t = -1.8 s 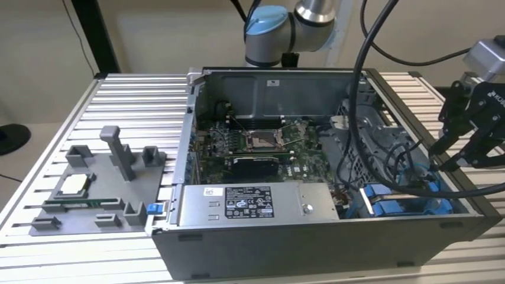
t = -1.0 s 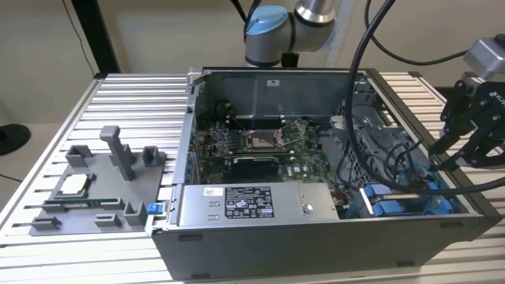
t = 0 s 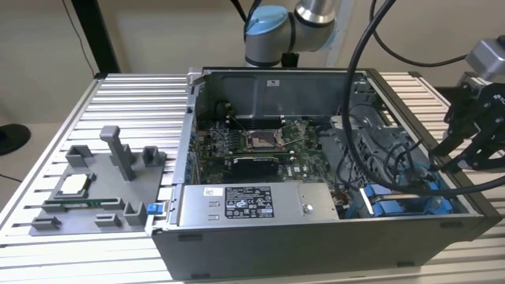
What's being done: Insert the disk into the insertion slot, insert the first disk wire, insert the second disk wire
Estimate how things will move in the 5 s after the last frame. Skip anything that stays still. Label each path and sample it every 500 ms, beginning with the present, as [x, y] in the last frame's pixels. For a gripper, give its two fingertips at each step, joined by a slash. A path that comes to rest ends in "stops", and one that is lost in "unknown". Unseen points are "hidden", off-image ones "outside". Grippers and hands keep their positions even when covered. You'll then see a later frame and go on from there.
gripper: [437, 134]/[464, 181] [437, 137]/[463, 185] [436, 137]/[460, 185] [434, 136]/[457, 184] [437, 139]/[460, 188] [438, 140]/[461, 190] [437, 141]/[459, 191] [440, 168]/[440, 168] stops

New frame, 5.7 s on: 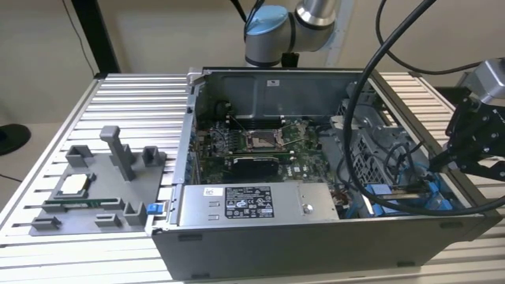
black disk power cable: [406, 159] [406, 159] [407, 157] [407, 155] [406, 153] [405, 151] [403, 149] [400, 148] [397, 147] [393, 147] [389, 146]
gripper: [437, 165]/[437, 165] [437, 165]/[437, 165] [438, 164]/[438, 164] [440, 159]/[440, 159] [440, 156]/[440, 156] [439, 153]/[439, 153] [437, 151]/[437, 151] [433, 150]/[433, 150] [427, 149]/[427, 149] [419, 148]/[419, 148] [411, 147]/[411, 147]

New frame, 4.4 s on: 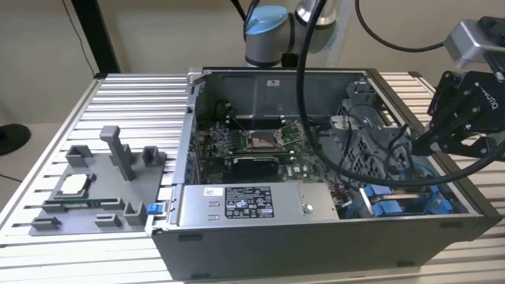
black disk power cable: [394, 147] [389, 146] [385, 146] [382, 145] [382, 146] [384, 147] [387, 149] [389, 151] [390, 154] [391, 157] [391, 159]
gripper: [421, 148]/[421, 148] [412, 147]/[412, 147] [404, 146]/[404, 146] [397, 145]/[397, 145] [395, 145]/[395, 145] [401, 147]/[401, 147] [406, 149]/[406, 149] [409, 157]/[409, 157] [412, 166]/[412, 166] stops

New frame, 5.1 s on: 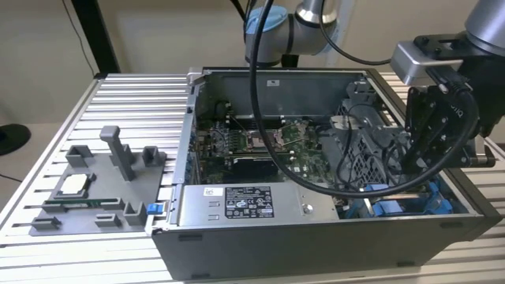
gripper: [410, 166]/[410, 166] [410, 166]/[410, 166] [409, 168]/[409, 168] [409, 170]/[409, 170] [409, 170]/[409, 170] [409, 170]/[409, 170] [409, 171]/[409, 171] [414, 171]/[414, 171] [415, 174]/[415, 174] stops

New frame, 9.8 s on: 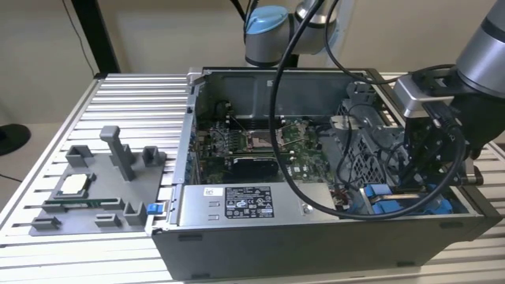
gripper: [408, 179]/[408, 179] [408, 179]/[408, 179] [408, 180]/[408, 180] [407, 181]/[407, 181] [406, 183]/[406, 183] [405, 185]/[405, 185] [404, 185]/[404, 185] [395, 159]/[422, 206] [395, 159]/[423, 205] [398, 154]/[427, 202] [403, 146]/[433, 194]

